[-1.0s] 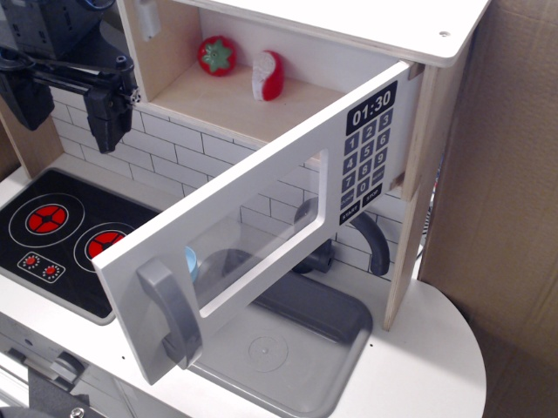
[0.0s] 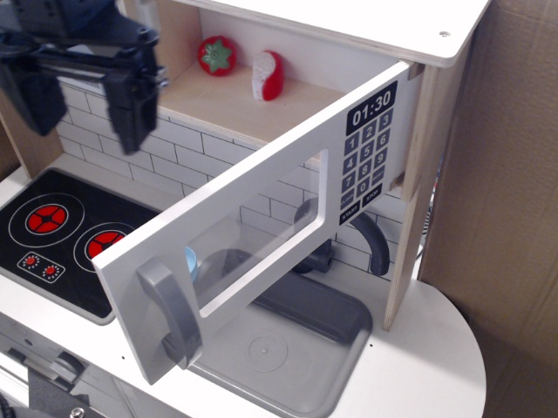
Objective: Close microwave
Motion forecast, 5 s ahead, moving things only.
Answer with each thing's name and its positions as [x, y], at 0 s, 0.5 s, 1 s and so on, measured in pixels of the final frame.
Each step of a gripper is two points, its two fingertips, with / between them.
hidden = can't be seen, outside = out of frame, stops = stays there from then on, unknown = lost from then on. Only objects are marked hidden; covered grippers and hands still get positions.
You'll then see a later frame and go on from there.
white microwave door: [270, 212] [270, 212] [270, 211] [253, 194] [235, 173] [232, 166] [231, 161] [230, 147] [239, 120] [252, 102] [262, 89]
black robot gripper: [44, 135]/[130, 154] [121, 149]/[204, 178] [166, 161]/[243, 196] [144, 154]/[216, 189] [119, 137]/[195, 171] [137, 145]/[229, 174] [193, 217]/[281, 238] [187, 202]/[262, 223] [172, 168]/[237, 188] [184, 139]/[244, 159] [193, 117]/[248, 138]

